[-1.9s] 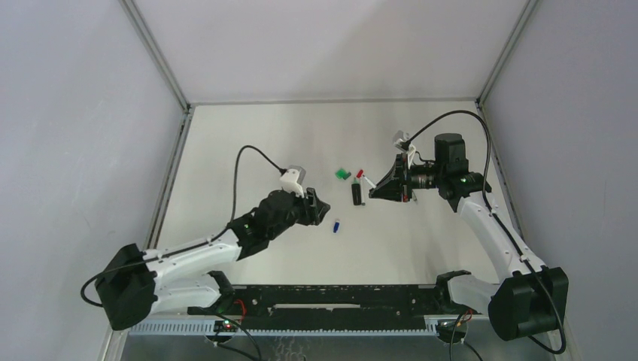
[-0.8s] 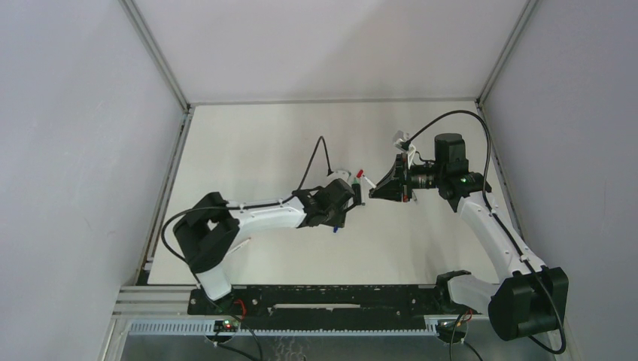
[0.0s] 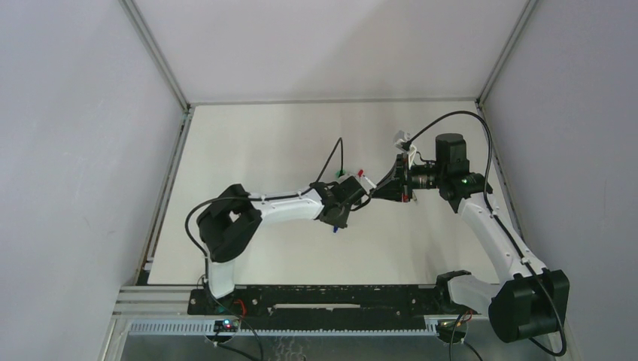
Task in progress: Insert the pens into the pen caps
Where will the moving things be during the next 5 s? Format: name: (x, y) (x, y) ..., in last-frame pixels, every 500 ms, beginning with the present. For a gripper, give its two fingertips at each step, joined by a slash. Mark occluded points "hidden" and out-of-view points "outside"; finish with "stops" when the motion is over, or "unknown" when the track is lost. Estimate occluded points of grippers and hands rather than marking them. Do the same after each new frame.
blue pen cap: (336, 226) (335, 226) hidden (315, 204) (323, 186) (334, 170) (338, 170) (342, 171) (344, 171) stops
white pen with blue tip: (374, 186) (374, 186) (374, 186) (372, 190) (363, 196) (360, 191) stops
robot's left gripper: (335, 221)/(341, 223) (338, 222)/(340, 223) (335, 216)/(335, 216) (313, 197)/(313, 197) (316, 179)/(316, 179) (327, 164)/(327, 164) (331, 164)/(331, 164) (334, 164)/(334, 164) (335, 164)/(335, 164) (337, 164)/(337, 164) (341, 167)/(341, 167)
robot's right gripper: (371, 194)/(371, 192) (371, 194)/(371, 192) (371, 194)/(371, 192) (368, 198)/(368, 196) (360, 205)/(359, 203) (354, 200)/(354, 198) stops

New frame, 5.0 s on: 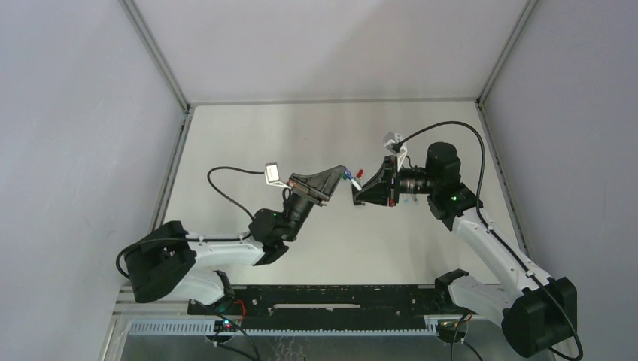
blue pen cap: (348, 175) (353, 178) (366, 183) (361, 192) (357, 186) (364, 172) (379, 164) (397, 165) (400, 173) stops
white pen with blue tip: (360, 189) (363, 192) (371, 198) (370, 203) (369, 198) (375, 185) (388, 177) (404, 180) (407, 186) stops
robot's left gripper: (341, 167)/(341, 167) (347, 172)/(347, 172) (363, 179)/(363, 179) (356, 189)/(356, 189) (343, 207)/(347, 211) (315, 212)/(328, 218) (304, 221)/(320, 225) stops
robot's right gripper: (354, 196)/(354, 195) (357, 199)/(357, 198) (364, 204)/(365, 203) (365, 211)/(365, 210) (365, 203)/(365, 201) (369, 186)/(370, 184) (386, 178)/(388, 178) (404, 182)/(406, 182) (405, 187)/(408, 186) (404, 187)/(409, 187) (403, 179)/(407, 179)

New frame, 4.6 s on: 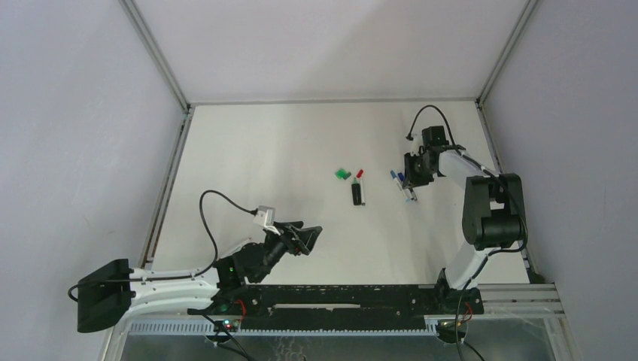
black highlighter with green tip: (356, 191) (356, 191) (356, 191) (356, 191) (356, 191) (355, 191) (353, 191) (350, 193) (342, 198) (333, 205) (341, 194)
robot's left gripper: (303, 222)/(320, 226) (302, 221)/(320, 226) (315, 200)/(334, 204) (348, 185)/(362, 185) (350, 187)/(361, 188) (352, 189)/(361, 190) (352, 191)/(360, 191) (350, 192)/(358, 193) (332, 206)/(338, 207) (329, 208)/(334, 209) (341, 196)/(345, 196)
robot's right gripper: (404, 186)/(409, 186) (400, 176)/(404, 175) (397, 170)/(400, 167) (395, 170)/(398, 168) (392, 172)/(395, 169) (390, 173)/(393, 170) (391, 173)/(394, 170) (391, 173)/(394, 170) (389, 175)/(392, 172) (374, 196)/(377, 186) (357, 207)/(360, 194)

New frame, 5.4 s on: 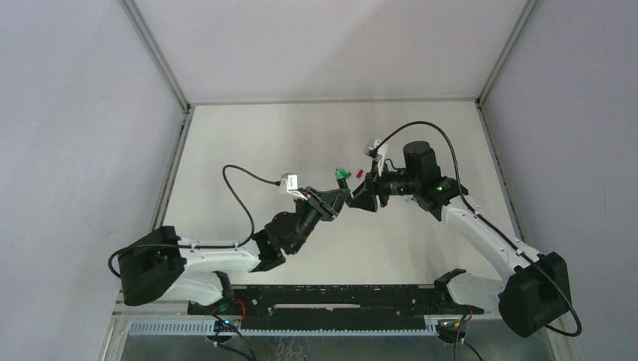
black highlighter with green tip: (345, 188) (348, 189) (353, 190) (355, 208) (356, 212) (356, 211) (358, 205) (357, 198) (359, 195) (366, 190) (373, 185)
robot's left gripper: (342, 189)/(347, 189) (346, 188)/(350, 187) (330, 191)/(342, 196) (329, 199)/(342, 216) (343, 201)/(351, 213) (354, 206)/(354, 206) (355, 198)/(356, 199) (355, 187)/(356, 188) (355, 187)/(356, 188) (350, 184)/(353, 188) (323, 181)/(335, 184)
robot's right gripper: (348, 204)/(353, 194) (348, 198)/(349, 197) (353, 201)/(353, 201) (356, 218)/(356, 218) (355, 223)/(355, 223) (355, 224)/(355, 223) (356, 221)/(353, 214) (353, 212)/(352, 209) (353, 211)/(352, 208) (357, 211)/(356, 209) (367, 198)/(367, 196)

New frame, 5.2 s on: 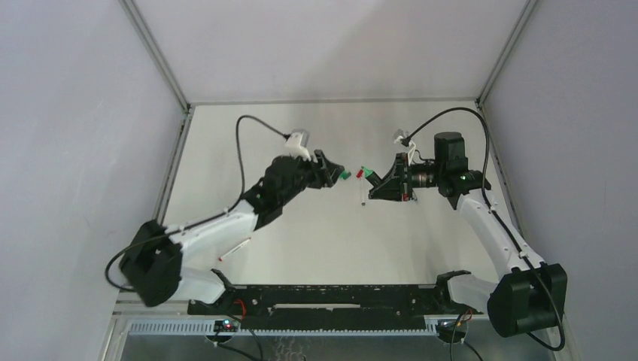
green highlighter cap: (341, 174) (341, 174) (341, 174) (339, 181) (338, 188) (338, 205) (337, 208) hidden hidden hidden hidden
robot's left gripper: (327, 166)/(342, 167) (340, 163)/(348, 162) (339, 162)/(346, 161) (340, 170)/(345, 170) (340, 183)/(344, 182) (339, 201)/(343, 202) (335, 193)/(342, 195) (325, 196)/(347, 206) (330, 195)/(351, 207) (327, 204)/(345, 214) (329, 203)/(345, 214)

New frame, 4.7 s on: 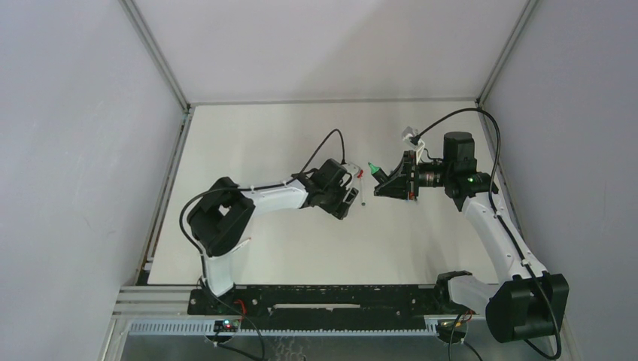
black highlighter with green tip: (382, 179) (383, 178) (384, 177) (385, 177) (385, 177) (385, 177) (382, 182) (376, 203) (374, 237) hidden hidden
green highlighter cap: hidden hidden (337, 210) (337, 210) hidden hidden hidden (333, 238) (336, 247) (339, 253) (339, 253)
robot's left gripper: (331, 203)/(346, 214) (324, 198)/(346, 212) (313, 189)/(336, 202) (323, 205)/(339, 216) (333, 205)/(341, 212) (336, 208)/(340, 212) (333, 222)/(337, 225) (331, 237)/(334, 240) (336, 248)/(337, 251) (338, 254)/(339, 257) (339, 253)/(340, 257)
robot's right gripper: (376, 191)/(376, 189) (376, 190)/(377, 188) (378, 190)/(378, 187) (378, 189)/(378, 187) (378, 189)/(378, 187) (378, 189)/(378, 187) (378, 189)/(379, 187) (370, 211)/(370, 208) (375, 238)/(374, 234) (367, 235)/(365, 232) (362, 239)/(360, 236)

